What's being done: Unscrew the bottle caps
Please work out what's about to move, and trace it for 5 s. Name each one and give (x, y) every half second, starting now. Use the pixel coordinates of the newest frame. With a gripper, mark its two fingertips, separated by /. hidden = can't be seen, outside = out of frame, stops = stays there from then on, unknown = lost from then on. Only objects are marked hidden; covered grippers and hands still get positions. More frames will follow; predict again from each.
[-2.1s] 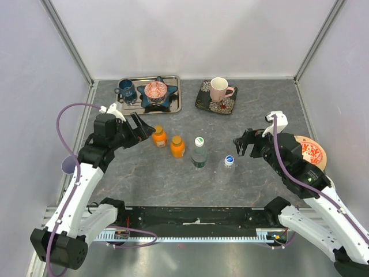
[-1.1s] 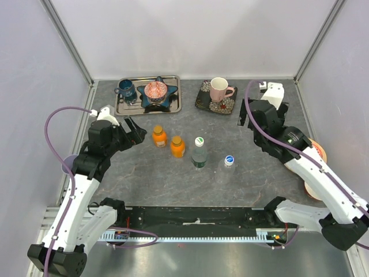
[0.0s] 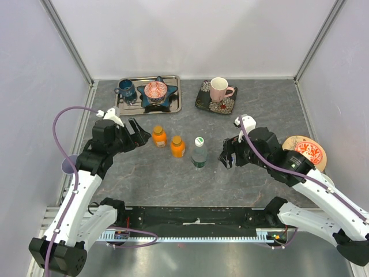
clear plastic bottle: (225, 171) (225, 171) (240, 131) (200, 116) (173, 133) (166, 139) (166, 137) (164, 131) (160, 124) (162, 131) (168, 141)
blue and white bottle cap: (229, 160) (229, 160) (258, 123) (222, 103) (194, 109) (188, 110) (188, 109) (183, 101) (175, 93) (179, 103) (187, 115)
robot's left gripper: (134, 141)/(150, 135) (134, 142)/(150, 136) (126, 132)/(143, 124) (146, 87)/(159, 88) (168, 113)/(173, 126) (176, 124)/(178, 141) (179, 130)/(180, 139) (174, 118)/(179, 126) (167, 114)/(175, 120) (171, 124)/(177, 133) (177, 132)/(180, 141)
robot's right gripper: (219, 157)/(234, 150) (222, 162)/(230, 158) (246, 126)/(254, 124) (220, 98)/(228, 96) (191, 112)/(194, 110) (184, 114)/(187, 111) (184, 112)/(188, 108) (226, 64)/(252, 67) (221, 67)/(243, 70) (209, 88)/(218, 87) (200, 116)/(206, 109)

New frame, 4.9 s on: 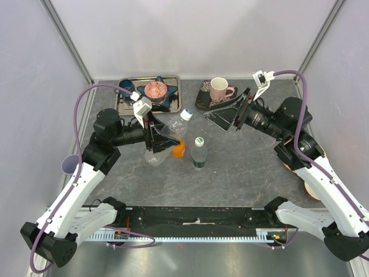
clear plastic bottle: (167, 140) (169, 142) (170, 142) (170, 143) (175, 145) (176, 151) (173, 158) (178, 147) (179, 136) (178, 132) (178, 132)
blue and white bottle cap: (186, 114) (190, 117) (190, 117) (190, 117) (192, 118) (196, 128) (196, 139) (198, 122) (194, 108) (192, 104) (191, 104)
robot's left gripper: (176, 132)/(180, 141) (180, 134)/(183, 143) (181, 134)/(184, 144) (181, 134)/(184, 144) (182, 135)/(185, 144) (190, 146)/(183, 156) (187, 157)/(179, 164) (191, 143)/(186, 153) (188, 126)/(194, 134) (182, 122)/(192, 130) (182, 121)/(192, 130)
robot's right gripper: (204, 113)/(211, 107) (190, 119)/(196, 114) (189, 117)/(194, 114) (188, 114)/(193, 112) (189, 116)/(191, 114) (194, 130)/(194, 125) (195, 143)/(193, 137) (195, 127)/(202, 111) (195, 100)/(207, 93) (191, 99)/(205, 97) (190, 101)/(199, 100)

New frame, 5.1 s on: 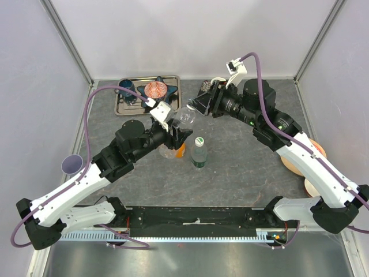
clear plastic bottle: (178, 132) (178, 134) (185, 151) (192, 166) (193, 166) (193, 156) (188, 135) (183, 127) (182, 127) (182, 129) (186, 139)
blue and white bottle cap: (191, 104) (193, 108) (202, 128) (211, 147) (212, 149) (211, 136) (201, 108) (195, 101) (194, 101) (195, 102) (201, 114)
robot's left gripper: (182, 121)/(192, 130) (183, 124)/(193, 133) (197, 142)/(198, 157) (206, 165)/(197, 178) (207, 170)/(196, 181) (206, 152)/(202, 167) (195, 125)/(201, 137) (185, 115)/(197, 125) (184, 115)/(196, 124) (184, 116)/(196, 126) (193, 129)/(201, 142)
robot's right gripper: (190, 101)/(198, 100) (191, 105)/(196, 104) (200, 125)/(202, 119) (211, 150)/(209, 142) (212, 158)/(208, 147) (212, 143)/(211, 117) (201, 98)/(214, 90) (195, 91)/(209, 89) (190, 94)/(202, 92) (192, 97)/(196, 97) (197, 112)/(199, 108)

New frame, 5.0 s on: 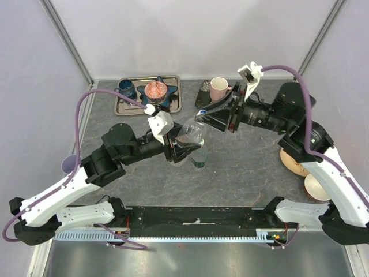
clear plastic bottle: (187, 140) (189, 152) (191, 159) (191, 153) (190, 151) (190, 149) (189, 143) (188, 129) (183, 125) stops
blue and white bottle cap: (202, 115) (206, 131) (209, 140) (207, 134) (208, 128) (208, 125) (205, 118) (201, 102) (196, 100) stops
robot's left gripper: (195, 131)/(201, 145) (203, 156)/(197, 170) (207, 156)/(196, 168) (205, 149)/(195, 161) (202, 146)/(196, 158) (202, 143)/(198, 155) (199, 136)/(199, 148) (192, 118)/(201, 128) (184, 113)/(196, 122) stops
robot's right gripper: (198, 115)/(200, 110) (206, 143)/(204, 135) (206, 146)/(202, 137) (202, 136)/(200, 128) (201, 134)/(200, 122) (200, 135)/(202, 115) (207, 105)/(219, 91) (202, 83)/(219, 80) (194, 93)/(210, 91) (194, 94)/(204, 93) (195, 97)/(199, 96)

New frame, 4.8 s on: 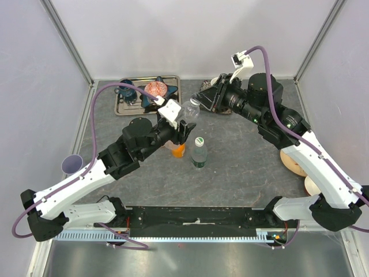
clear plastic bottle: (182, 126) (184, 131) (189, 144) (185, 151) (186, 150) (185, 147) (186, 144) (186, 142) (186, 141) (187, 139) (187, 135)
blue and white bottle cap: (195, 100) (198, 106) (205, 120) (201, 130) (200, 130) (201, 124) (202, 120) (202, 116) (202, 113) (203, 112) (203, 108)
robot's left gripper: (184, 114)/(196, 123) (189, 119)/(199, 131) (200, 137)/(196, 151) (198, 147)/(189, 160) (199, 146)/(189, 158) (198, 141)/(192, 154) (197, 138)/(193, 150) (197, 135)/(195, 147) (197, 134)/(195, 145) (197, 134)/(195, 145) (197, 128)/(197, 140)
robot's right gripper: (196, 95)/(198, 94) (197, 102)/(200, 99) (202, 122)/(202, 116) (200, 134)/(198, 127) (199, 132)/(197, 126) (199, 125)/(199, 119) (198, 126)/(199, 114) (197, 125)/(200, 109) (195, 121)/(201, 105) (196, 113)/(204, 98) (203, 94)/(216, 83)

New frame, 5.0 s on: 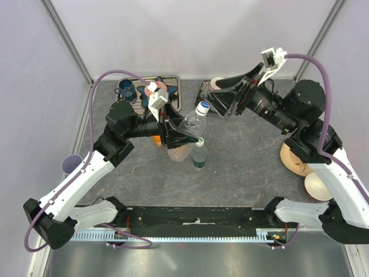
clear plastic bottle: (187, 134) (187, 127) (184, 123) (184, 123) (184, 124) (183, 130) (181, 140) (181, 140) (167, 136) (158, 136) (157, 136)
blue and white bottle cap: (203, 107) (201, 100) (198, 97) (197, 97) (197, 99) (197, 105) (201, 119) (212, 129) hidden hidden hidden
robot's left gripper: (197, 127)/(198, 139) (192, 116)/(202, 125) (187, 112)/(198, 121) (187, 112)/(198, 121) (185, 113)/(197, 122) (189, 117)/(197, 129) (194, 137)/(188, 149) (194, 135)/(187, 145) (180, 128)/(179, 141) (162, 123)/(168, 135) (165, 127)/(170, 137)
robot's right gripper: (203, 91)/(217, 81) (202, 86)/(219, 84) (194, 87)/(210, 86) (192, 90)/(204, 90) (193, 91)/(199, 91) (194, 99)/(199, 96) (198, 122)/(198, 114) (207, 136)/(204, 127) (235, 98)/(241, 97) (233, 150)/(239, 150) (228, 159)/(234, 160)

